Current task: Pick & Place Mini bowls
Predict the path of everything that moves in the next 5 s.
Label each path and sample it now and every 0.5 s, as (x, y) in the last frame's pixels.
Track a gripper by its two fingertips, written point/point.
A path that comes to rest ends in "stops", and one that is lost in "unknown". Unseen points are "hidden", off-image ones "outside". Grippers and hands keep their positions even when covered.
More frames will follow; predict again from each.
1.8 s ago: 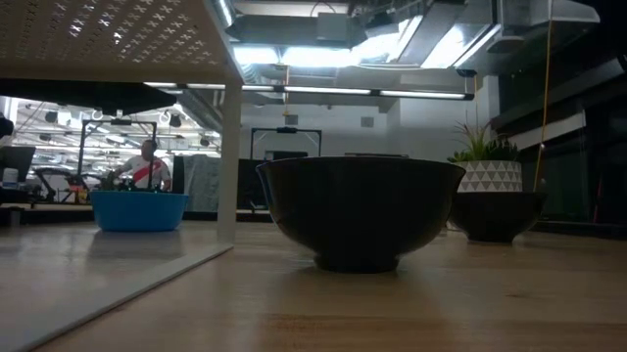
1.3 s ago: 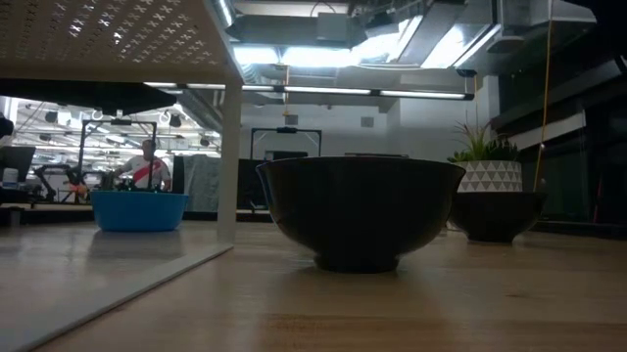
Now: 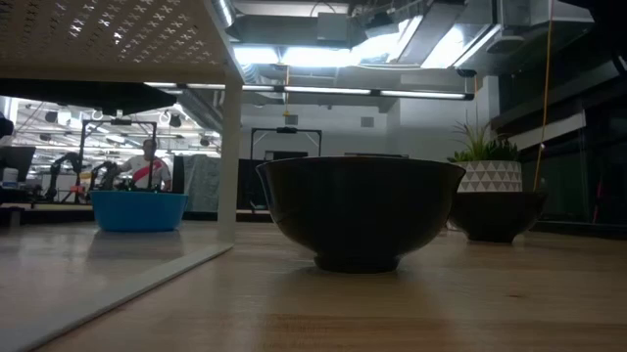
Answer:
robot's right gripper: outside outside outside outside outside outside (215, 8)/(219, 15) (224, 80)/(231, 84) (259, 133)/(261, 135) (309, 158)/(310, 162) (362, 130)/(365, 133)

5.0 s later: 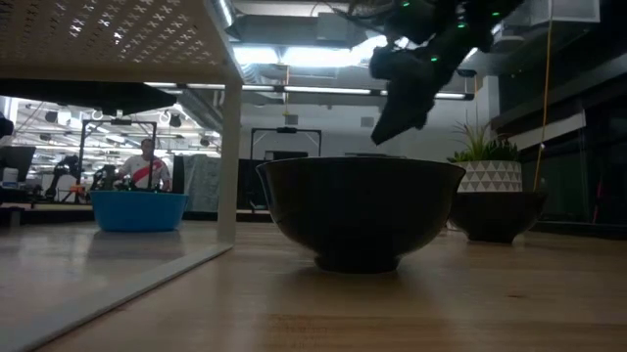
robot's left gripper: (172, 101)/(173, 100) (172, 101)/(173, 100) (172, 101)/(173, 100) (171, 71)/(171, 63) (171, 50)/(170, 41) (193, 44)/(194, 38) (197, 53)/(198, 48) (192, 72)/(193, 68) (158, 125)/(161, 125) (143, 165)/(149, 166) (160, 183)/(168, 185)
robot's right gripper: (362, 130)/(365, 133) (368, 129)/(373, 132) (369, 131)/(374, 133) (384, 139)/(387, 141) (411, 127)/(412, 130) (445, 130)/(444, 135) (458, 139)/(456, 143) (473, 129)/(469, 132) stops

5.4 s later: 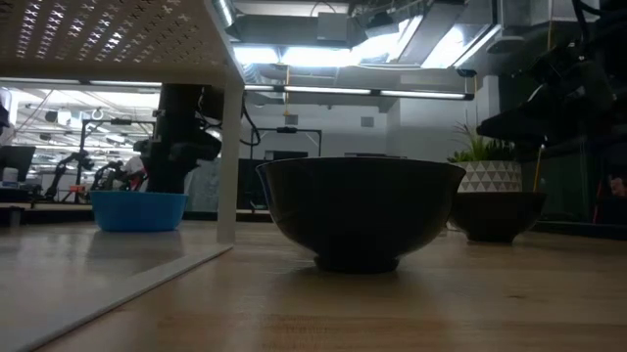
small blue bowl: hidden hidden hidden (194, 140) (211, 72) (223, 15) hidden hidden hidden hidden hidden
robot's left gripper: (160, 194)/(167, 197) (162, 196)/(162, 196) (178, 184)/(178, 184) (204, 119)/(204, 119) (225, 36)/(225, 36) outside outside outside outside outside outside

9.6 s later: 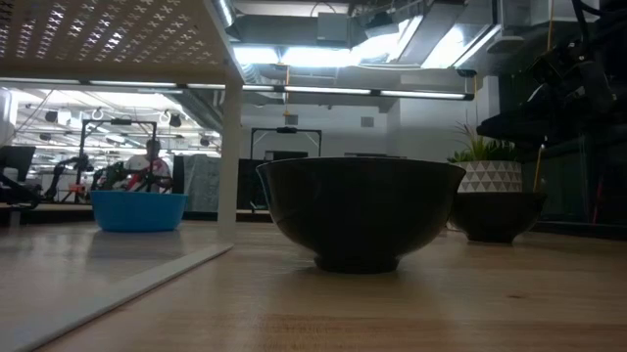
blue plastic bowl: (139, 211) (139, 211) (139, 211) (139, 211) (139, 211) (139, 211) (139, 211) (139, 211) (139, 211) (139, 198) (149, 211)
robot's left gripper: outside outside outside outside (208, 45)/(208, 44) (190, 100)/(192, 97) (153, 151)/(150, 149) (131, 168)/(118, 166) (110, 190)/(92, 189) (107, 199)/(89, 199) (129, 176)/(113, 176)

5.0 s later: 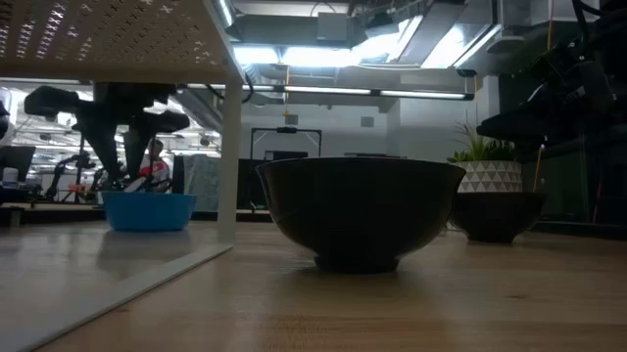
blue plastic bowl: (149, 211) (149, 211) (155, 211) (169, 212) (175, 204) (176, 200) (174, 213) (174, 213) (178, 213) (182, 213) (177, 208)
robot's left gripper: (129, 176)/(113, 176) (107, 180)/(89, 180) (115, 194)/(98, 195) (133, 190)/(126, 192) (149, 179)/(149, 179) (180, 140)/(180, 140) (171, 142)/(171, 142) (140, 153)/(121, 153) (151, 185)/(121, 191) (155, 199)/(129, 205) (144, 203)/(143, 203)

